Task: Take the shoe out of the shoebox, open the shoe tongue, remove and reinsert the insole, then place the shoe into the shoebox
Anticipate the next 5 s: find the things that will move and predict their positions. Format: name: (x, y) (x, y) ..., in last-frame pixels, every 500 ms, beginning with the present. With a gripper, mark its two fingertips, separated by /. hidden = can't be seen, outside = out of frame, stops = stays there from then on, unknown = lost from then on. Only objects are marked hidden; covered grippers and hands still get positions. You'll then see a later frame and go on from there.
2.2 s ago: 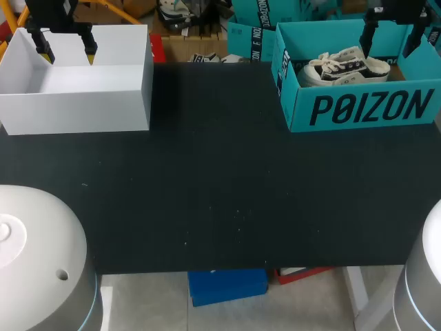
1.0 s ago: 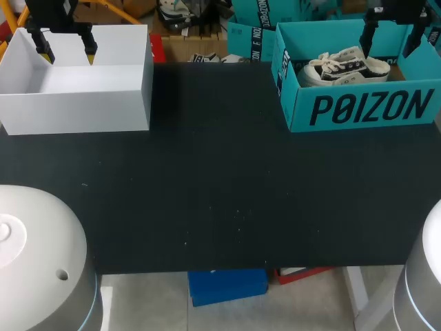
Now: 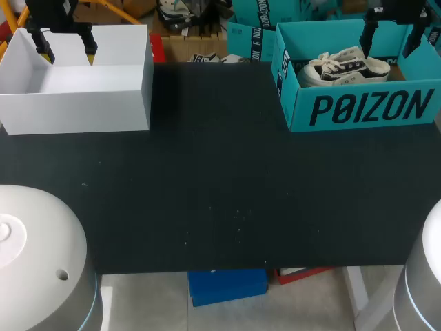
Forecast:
robot's right gripper: (366, 54)/(401, 53) (366, 54)/(401, 53) (361, 53)/(394, 47) (357, 43)/(379, 27) (372, 40)/(379, 17) (379, 48)/(373, 22) (374, 51)/(365, 27) (360, 69)/(354, 46) (353, 86)/(345, 64) (352, 85)/(348, 75) (351, 91)/(348, 83)

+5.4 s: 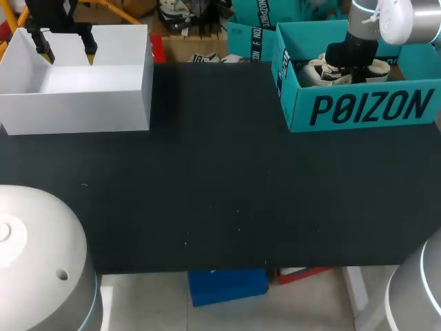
black and white canvas sneaker: (350, 85) (349, 88) (353, 81) (358, 67) (356, 53) (345, 44) (295, 81) (246, 119) (218, 148) (218, 159) (218, 161)
robot's right gripper: (348, 97)/(344, 88) (347, 95)/(346, 94) (353, 83)/(353, 83) (360, 58)/(360, 58) (356, 38)/(356, 37) (352, 28)/(352, 27) (297, 68)/(297, 67) (251, 107)/(251, 106) (223, 136)/(223, 135) (224, 149)/(224, 148) (224, 152)/(224, 151)

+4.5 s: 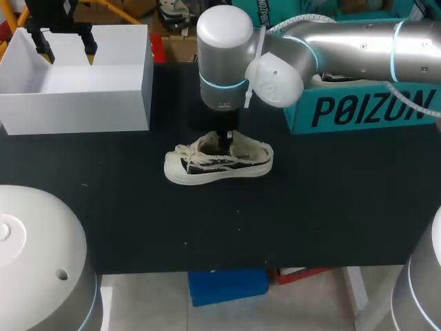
robot's right gripper: (224, 149)/(224, 148) (224, 152)/(224, 151) (224, 148)/(224, 129) (232, 137)/(231, 110) (251, 135)/(247, 106) (253, 136)/(249, 107) (260, 153)/(257, 124) (264, 164)/(262, 137) (264, 166)/(261, 142) (260, 173)/(257, 150) (253, 177)/(250, 154)

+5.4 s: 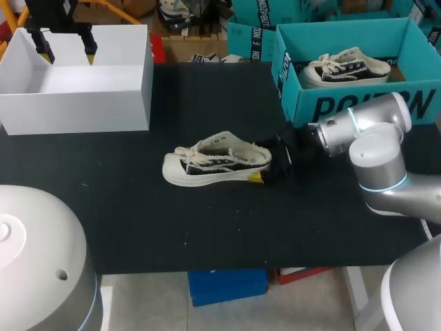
robot's left gripper: (55, 59)/(90, 60) (60, 64)/(97, 63) (113, 91)/(151, 92) (167, 113)/(203, 120) (202, 118)/(236, 127) (198, 120)/(232, 126) (209, 136)/(242, 142) (216, 146)/(246, 155) (219, 151)/(234, 156) (224, 150)/(225, 150) (227, 135)/(228, 136)

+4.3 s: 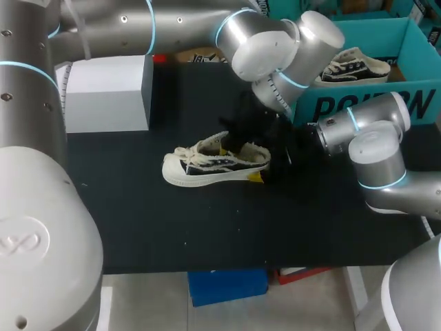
robot's left gripper: (223, 152)/(225, 153) (229, 142)/(230, 142) (215, 131)/(215, 132) (191, 133)/(191, 133) (179, 145)/(180, 145) (177, 149)/(181, 149) (172, 130)/(199, 133) (187, 112)/(212, 126) (213, 102)/(225, 121) (221, 111)/(222, 115) (224, 116)/(224, 116)

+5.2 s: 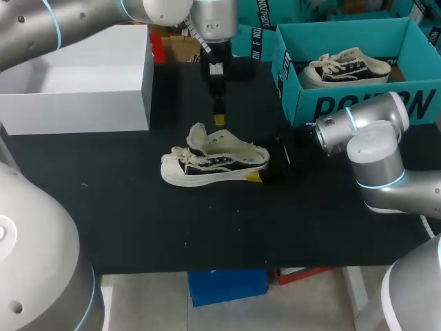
robot's left gripper: (223, 121)/(223, 121) (222, 123)/(222, 123) (224, 131)/(224, 131) (229, 146)/(229, 146) (226, 157)/(226, 157) (226, 169)/(226, 169) (229, 171)/(229, 171) (227, 173)/(227, 173) (226, 173)/(226, 173) (227, 171)/(227, 171) (226, 169)/(227, 171)

